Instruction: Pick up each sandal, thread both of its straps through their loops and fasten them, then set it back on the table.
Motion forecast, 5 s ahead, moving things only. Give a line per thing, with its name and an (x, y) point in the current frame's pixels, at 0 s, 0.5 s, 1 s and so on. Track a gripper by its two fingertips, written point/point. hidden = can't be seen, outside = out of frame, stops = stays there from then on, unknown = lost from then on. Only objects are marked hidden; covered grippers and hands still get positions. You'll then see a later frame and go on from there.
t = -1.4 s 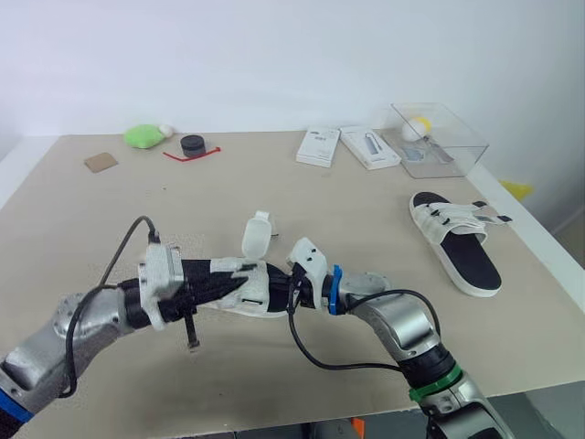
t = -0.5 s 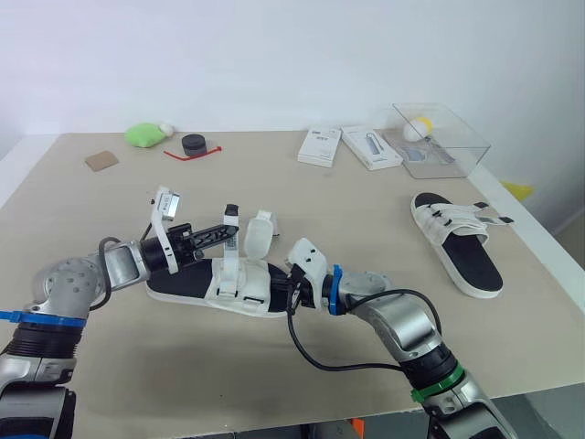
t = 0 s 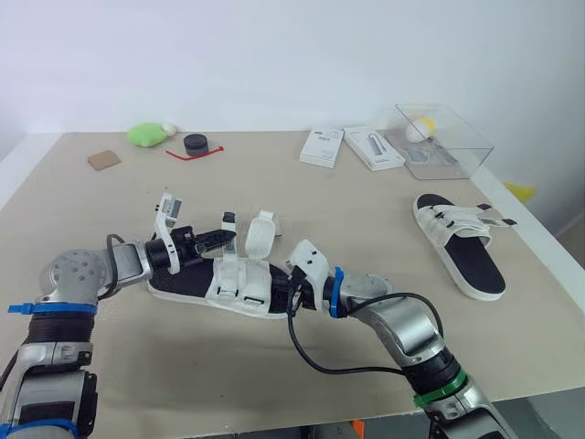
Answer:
left gripper: (237, 234)/(234, 238) (238, 234)/(235, 238) (240, 235)/(237, 238) (242, 239)/(239, 242) (249, 243)/(246, 246) (249, 244)/(245, 241) (237, 244)/(229, 232) (222, 243)/(206, 224) (207, 253)/(197, 228) (195, 279)/(195, 249) (190, 294)/(194, 266)

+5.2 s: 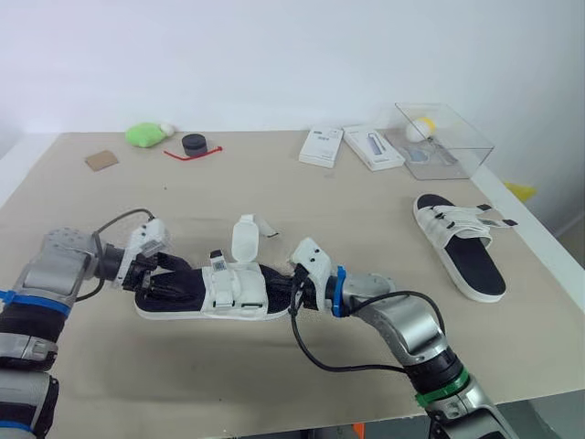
white sandal with black insole: (216, 289) (215, 289) (215, 289) (215, 289) (215, 289) (215, 289) (218, 287) (221, 286) (225, 280) stops
left gripper: (190, 296)/(193, 270) (220, 258)/(220, 247) (250, 220)/(247, 224) (261, 219)/(255, 226) (267, 208)/(261, 221) (272, 195)/(265, 215) (274, 224)/(268, 234) (275, 254)/(271, 252) (260, 279)/(263, 244) (243, 286)/(242, 237) (213, 292)/(209, 254)

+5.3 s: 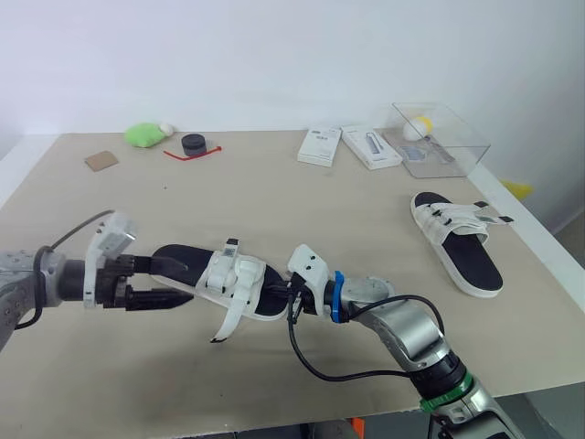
left gripper: (194, 296)/(188, 268) (233, 329)/(229, 306) (251, 294)/(247, 286) (259, 266)/(255, 268) (258, 273)/(255, 275) (258, 281)/(254, 281) (257, 286)/(254, 286) stops

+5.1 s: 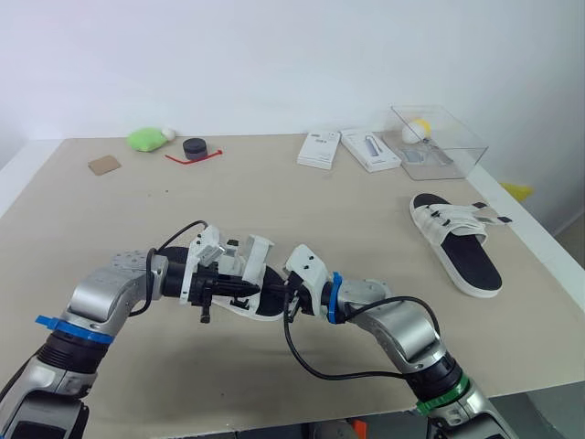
left gripper: (261, 289)/(257, 289) (258, 293)/(254, 293) (255, 296)/(251, 295) (250, 295)/(247, 294) (262, 285)/(259, 285) (262, 287)/(259, 287) (262, 296)/(259, 295) (264, 313)/(252, 288) (262, 299)/(253, 284) (256, 289)/(253, 288) (250, 300)/(244, 292)

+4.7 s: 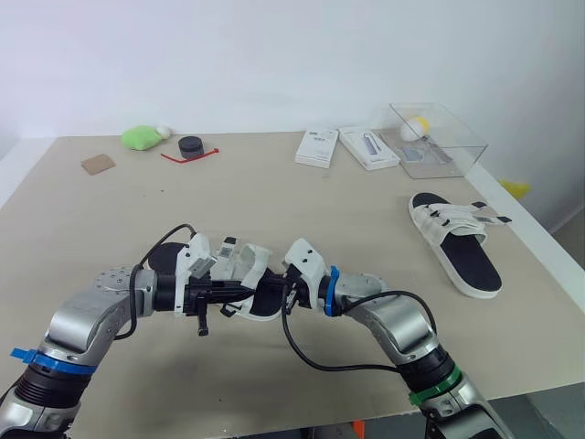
left gripper: (255, 292)/(251, 291) (247, 305)/(238, 292) (238, 319)/(225, 294) (236, 320)/(225, 299) (236, 323)/(232, 319) (231, 352)/(222, 340) (231, 358)/(216, 345) (234, 335)/(220, 358) (237, 335)/(229, 353) (256, 330)/(252, 336) (253, 273)/(250, 276)

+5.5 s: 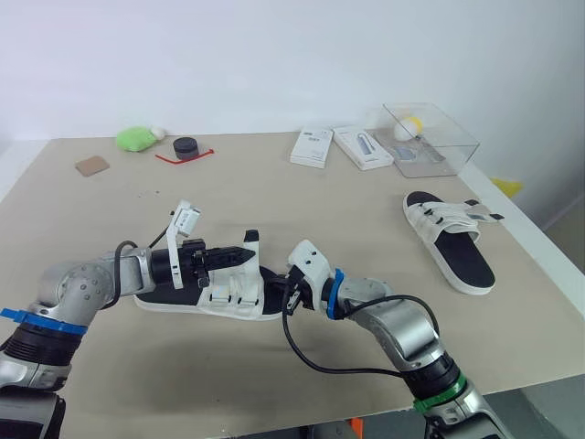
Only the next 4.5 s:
left gripper: (256, 253)/(252, 256) (251, 251)/(248, 254) (248, 252)/(245, 254) (249, 256)/(243, 252) (254, 262)/(239, 245) (253, 264)/(239, 236) (241, 265)/(234, 229) (217, 261)/(212, 220) (223, 281)/(224, 251) (243, 262)/(240, 259)
right gripper: (263, 281)/(266, 295) (264, 280)/(266, 295) (264, 280)/(266, 296) (264, 281)/(266, 296) (264, 281)/(266, 296) (264, 281)/(266, 296) (269, 277)/(272, 287) (295, 264)/(303, 246) (311, 279)/(320, 239) (309, 278)/(315, 236)

